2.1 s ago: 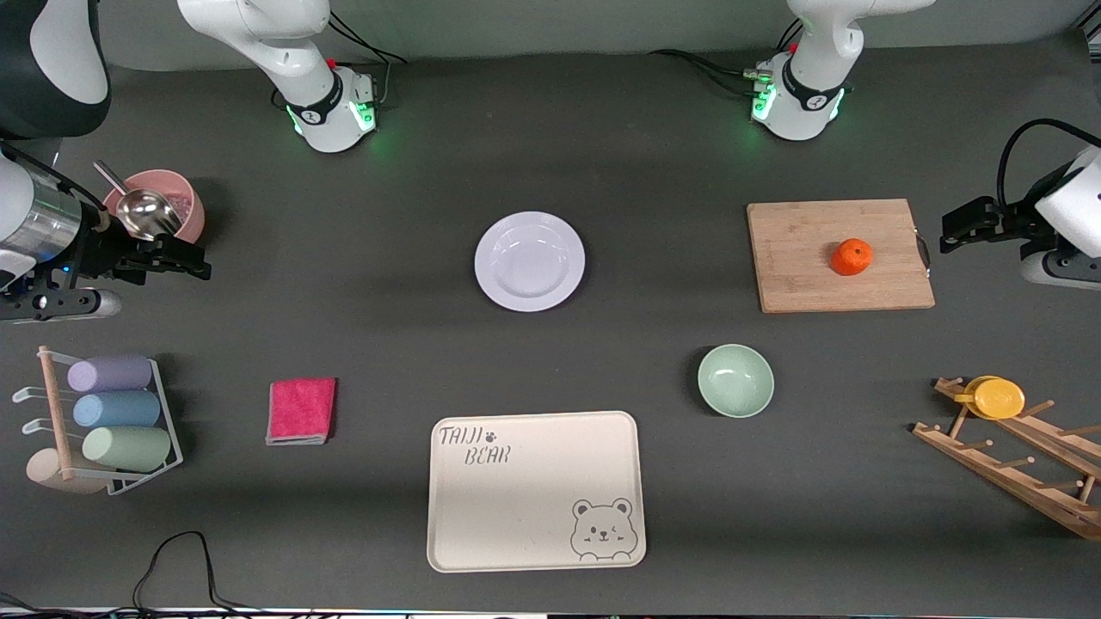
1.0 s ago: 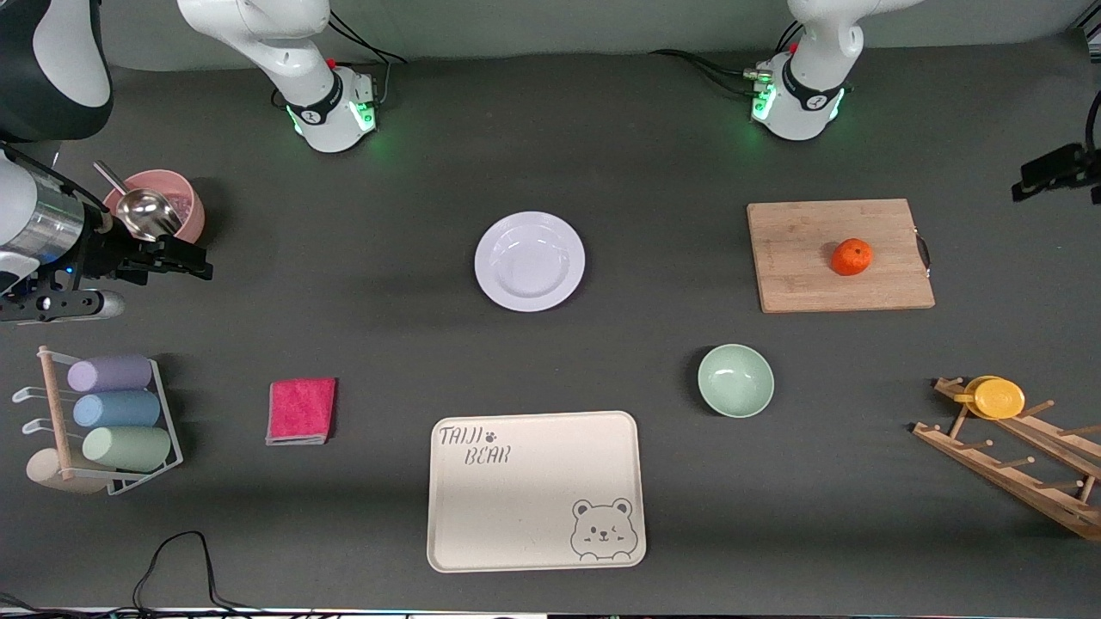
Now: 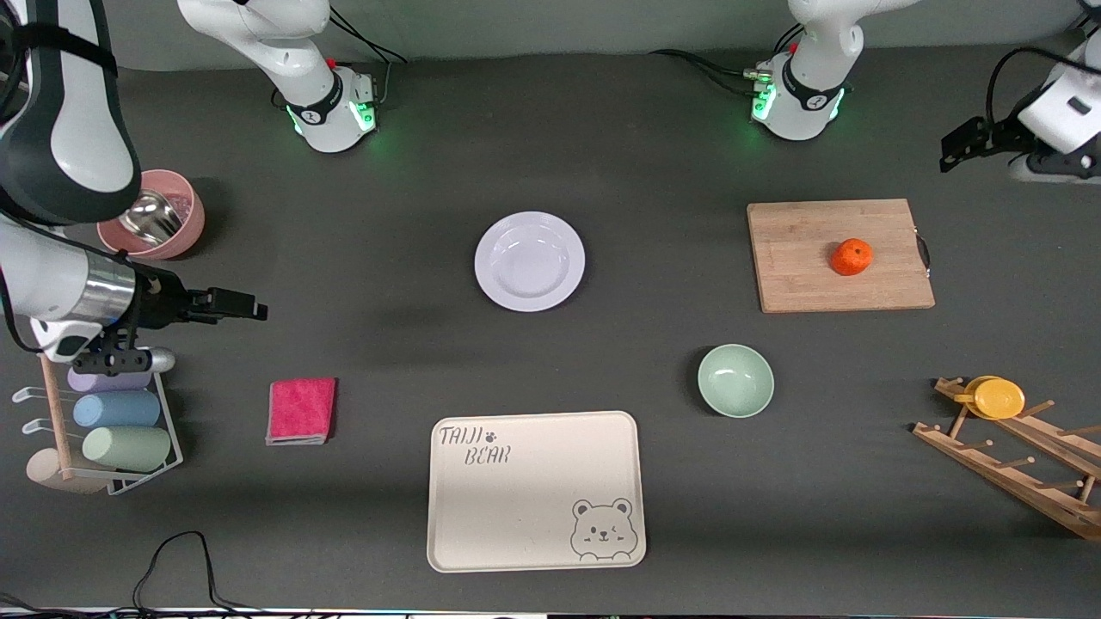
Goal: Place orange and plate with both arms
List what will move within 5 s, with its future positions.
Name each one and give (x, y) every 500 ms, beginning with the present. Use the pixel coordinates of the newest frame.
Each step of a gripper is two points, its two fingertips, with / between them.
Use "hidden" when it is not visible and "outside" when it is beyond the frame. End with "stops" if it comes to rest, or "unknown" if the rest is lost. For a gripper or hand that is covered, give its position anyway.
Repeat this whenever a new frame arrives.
orange fruit: (852, 256) (852, 256) (852, 256) (852, 256) (852, 256) (872, 253) (959, 217) hidden hidden hidden hidden
robot's left gripper: (946, 165)/(1010, 167) (892, 223)/(946, 227) (857, 250)/(905, 254) (837, 260)/(882, 265) (834, 262)/(873, 267) (843, 265)/(874, 268) (946, 218)/(990, 221) (944, 224)/(991, 224) (732, 233)/(774, 227) (572, 221)/(609, 213) (521, 227)/(554, 220)
robot's right gripper: (218, 317)/(264, 314) (263, 341)/(302, 341) (327, 338)/(352, 335) (366, 325)/(378, 320) (392, 311)/(398, 303) (418, 299)/(422, 288) (452, 291)/(456, 279) (461, 285)/(466, 273) (482, 276)/(487, 263) stops

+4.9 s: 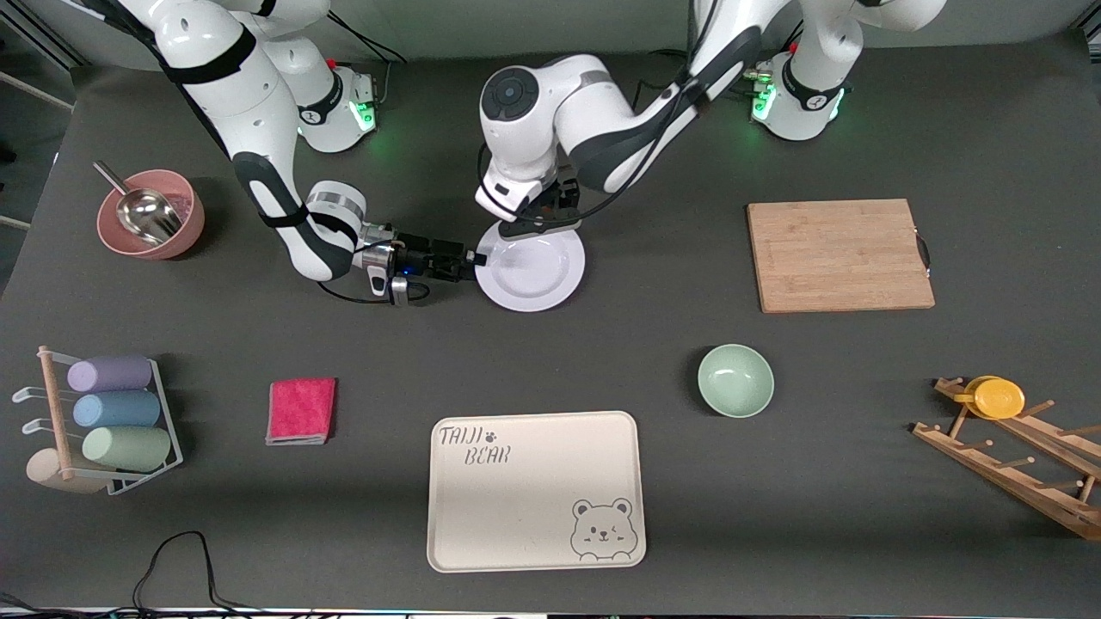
orange fruit: hidden hidden hidden hidden hidden (529, 252) (534, 251) (538, 251) (541, 255) (545, 265) (549, 277)
pale lavender plate: (530, 261) (530, 261) (530, 261) (530, 261) (530, 261) (531, 261) (535, 260) (540, 260) (543, 263) (547, 272) (550, 286)
robot's left gripper: (524, 223)/(557, 216) (516, 247)/(546, 241) (518, 263)/(548, 258) (512, 260)/(545, 255) (517, 255)/(561, 247) (592, 215)/(651, 205) (794, 237)/(863, 226) (946, 255)/(1019, 248) (966, 269)/(1042, 264) (949, 259)/(1023, 259) (950, 258)/(1024, 260)
robot's right gripper: (482, 275)/(486, 261) (482, 275)/(486, 261) (482, 275)/(486, 261) (482, 275)/(486, 260) (483, 273)/(487, 259) (485, 272)/(489, 258) (497, 270)/(500, 261) (500, 267)/(500, 266) (500, 269)/(500, 268) (505, 281)/(505, 280) (505, 294)/(505, 294)

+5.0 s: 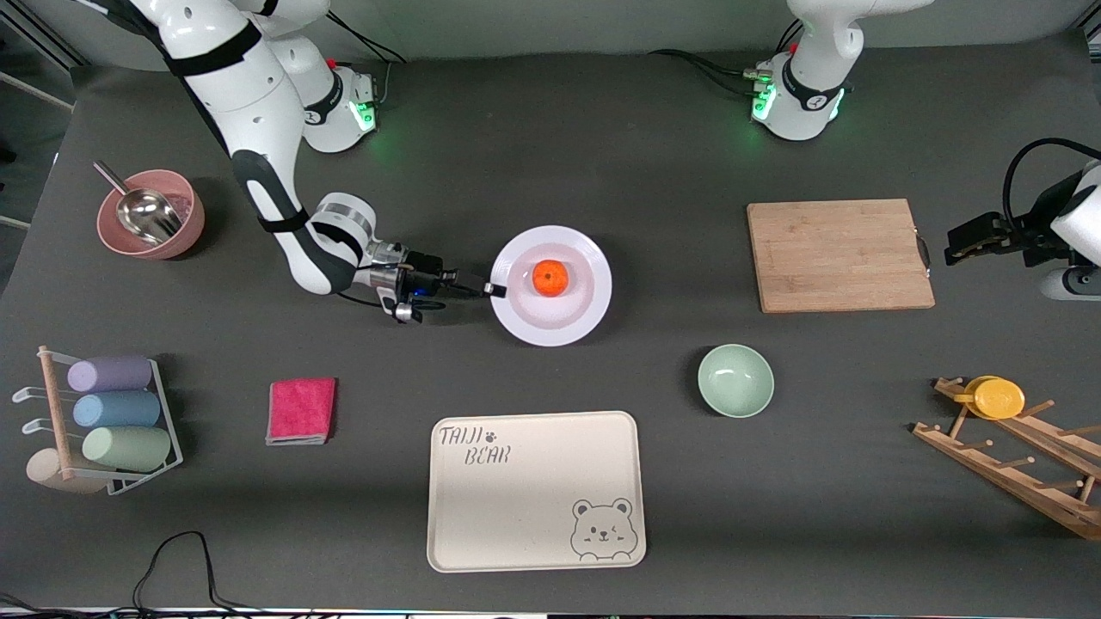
orange fruit: (549, 277) (534, 304) (519, 342) (524, 411) (531, 465) (538, 484) (541, 491) stops
pale lavender plate: (550, 285) (534, 311) (519, 345) (520, 405) (524, 449) (530, 465) (534, 472) stops
robot's right gripper: (505, 294)/(505, 293) (486, 321)/(486, 321) (464, 360)/(464, 360) (462, 417)/(462, 418) (472, 464)/(472, 465) (481, 474)/(482, 474) (488, 480)/(488, 480) (485, 479)/(486, 479) (484, 482)/(484, 482) (476, 484)/(483, 484) (468, 487)/(477, 487)

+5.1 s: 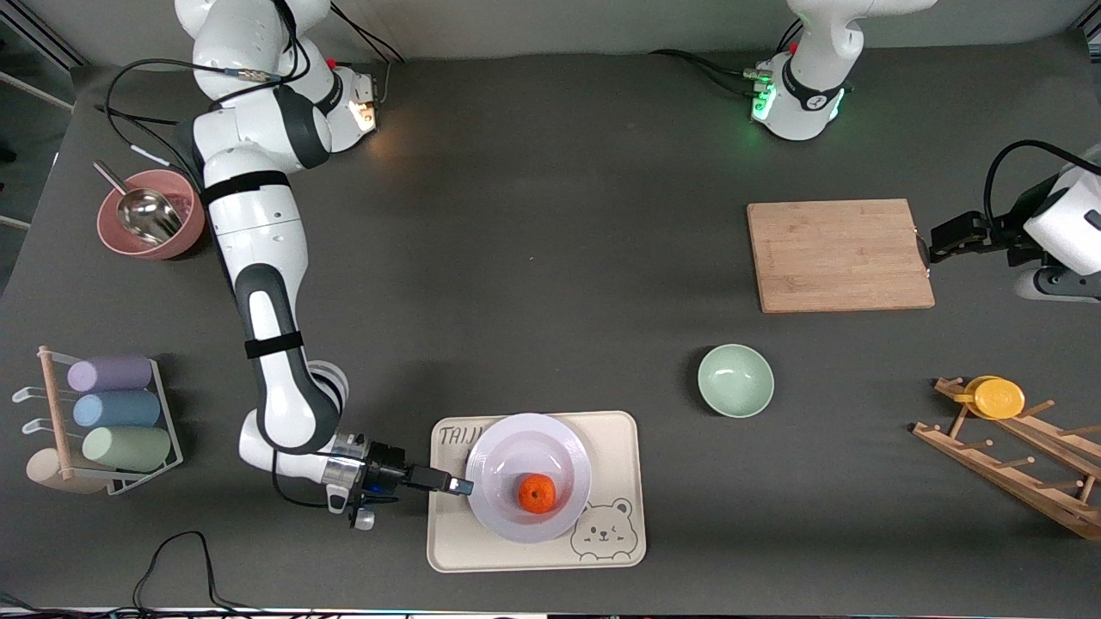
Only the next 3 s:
robot's right gripper: (460, 489)/(471, 489) (418, 489)/(433, 488) (361, 446)/(389, 441) (280, 385)/(323, 377) (191, 315)/(249, 307) (137, 281)/(199, 276) (133, 278)/(197, 271)

